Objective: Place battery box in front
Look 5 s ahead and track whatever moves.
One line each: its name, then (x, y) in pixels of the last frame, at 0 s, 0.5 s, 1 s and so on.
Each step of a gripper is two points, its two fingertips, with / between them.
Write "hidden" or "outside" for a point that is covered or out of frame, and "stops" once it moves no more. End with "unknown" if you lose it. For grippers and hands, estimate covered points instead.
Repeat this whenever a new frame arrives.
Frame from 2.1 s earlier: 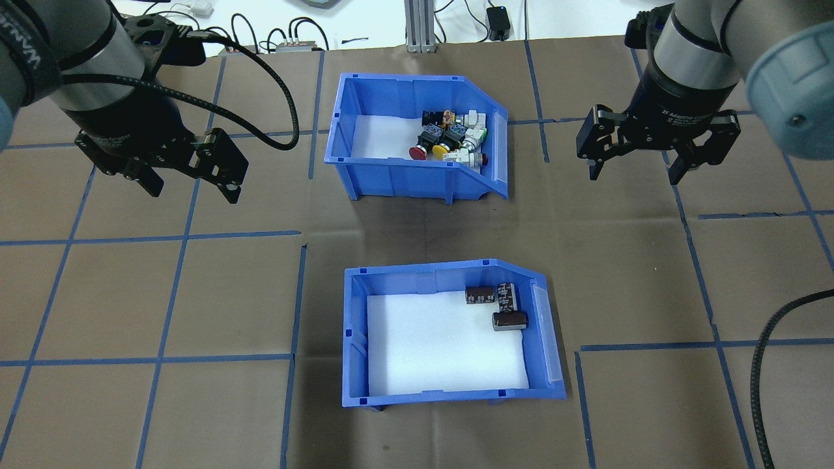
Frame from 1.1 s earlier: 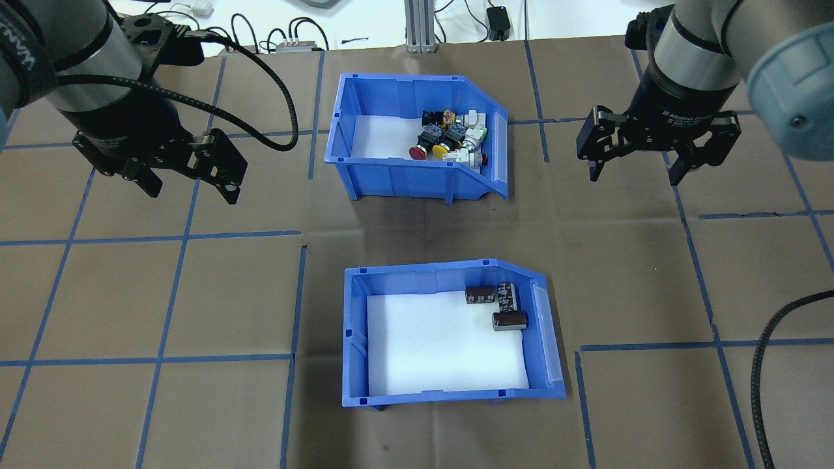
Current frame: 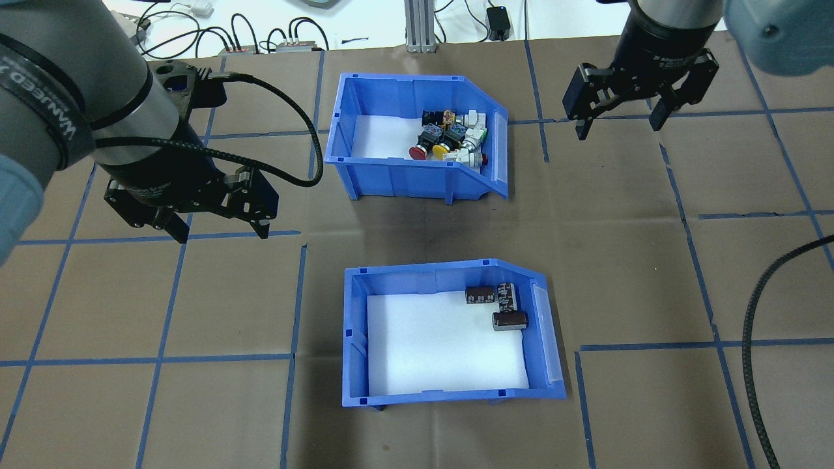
blue bin with push buttons: (418, 138) (418, 138) (418, 138) (418, 138) (418, 138) (418, 138) (418, 135) (418, 127) (444, 99) (522, 68) (650, 56)
blue bin with black batteries: (448, 334) (448, 334) (448, 334) (448, 334) (448, 334) (448, 334) (448, 334) (448, 334) (449, 335) (448, 339) (433, 324)
left gripper: (181, 241)/(263, 237) (225, 307)/(302, 264) (281, 380)/(327, 307) (332, 422)/(353, 336) (373, 435)/(379, 346) (400, 440)/(399, 353) (411, 444)/(408, 361) (417, 443)/(413, 368) (420, 425)/(416, 388) (417, 422)/(415, 392) (386, 400)/(393, 370)
right gripper: (581, 138)/(655, 129) (507, 131)/(558, 97) (437, 141)/(465, 95) (396, 162)/(403, 106) (396, 175)/(397, 120) (394, 181)/(394, 139) (394, 172)/(395, 144) (398, 156)/(399, 132) (432, 126)/(432, 103) (519, 91)/(517, 67) (669, 66)/(668, 44)

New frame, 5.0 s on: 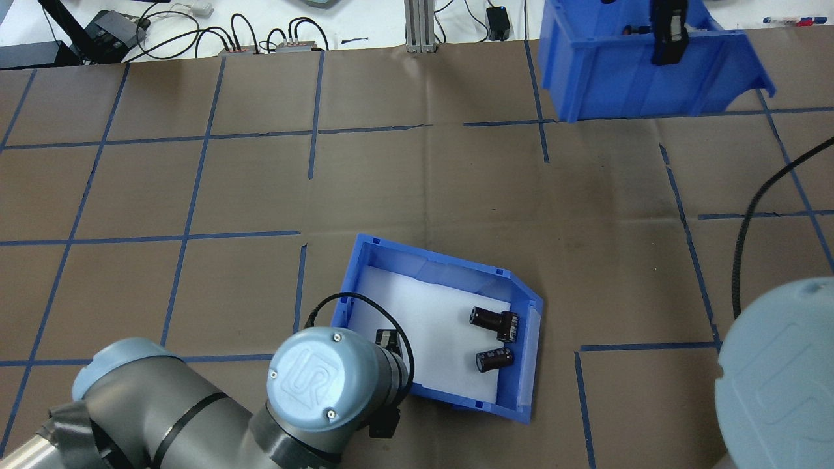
blue bin with push buttons: (648, 55) (699, 89) (700, 139) (700, 171) (699, 183) (697, 195) (694, 209) (682, 223) (663, 241) (628, 259) (593, 270)
blue bin with black batteries: (435, 327) (383, 263) (388, 200) (415, 129) (458, 109) (462, 119) (450, 135) stops
left gripper: (388, 404)/(395, 373) (349, 332)/(356, 313) (356, 260)/(363, 243) (387, 173)/(389, 156) (440, 143)/(436, 126) (446, 151)/(440, 134) (438, 161)/(435, 136) (380, 174)/(397, 140) (294, 191)/(342, 153) (234, 183)/(302, 166) (219, 185)/(293, 185)
right gripper: (666, 64)/(665, 42) (725, 110)/(725, 85) (728, 177)/(727, 153) (733, 221)/(732, 198) (736, 235)/(735, 212) (736, 253)/(735, 230) (734, 269)/(733, 246) (719, 288)/(718, 265) (697, 313)/(696, 290) (655, 336)/(653, 312) (611, 352)/(608, 327)

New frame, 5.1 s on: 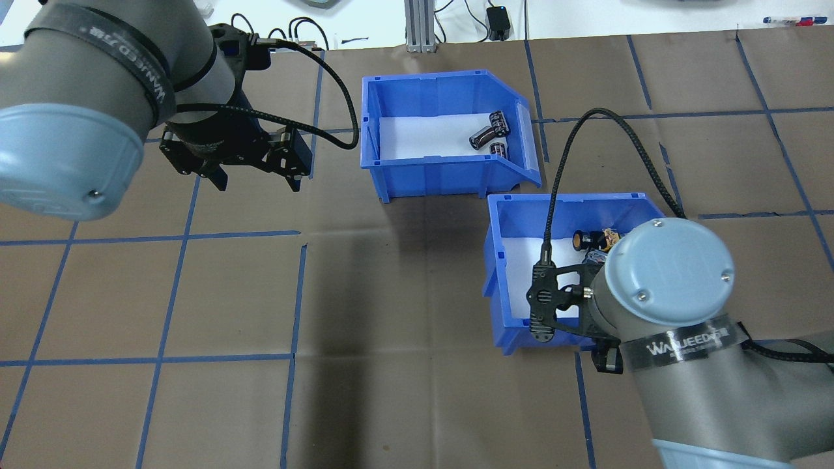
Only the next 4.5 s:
blue bin with push buttons: (586, 271) (519, 258) (482, 267) (475, 274) (474, 284) stops
left gripper: (220, 189)/(294, 190) (210, 191)/(281, 197) (193, 205)/(264, 209) (181, 207)/(252, 209) (168, 205)/(240, 207) (168, 204)/(240, 206) (170, 199)/(242, 201) (173, 189)/(244, 191) stops
right gripper: (602, 354)/(599, 330) (503, 333)/(503, 308) (449, 340)/(449, 317) (440, 346)/(440, 323) (435, 355)/(435, 328) (436, 357)/(438, 306) (467, 337)/(475, 269) (558, 262)/(594, 212) (584, 203)/(647, 173) (579, 173)/(655, 163)

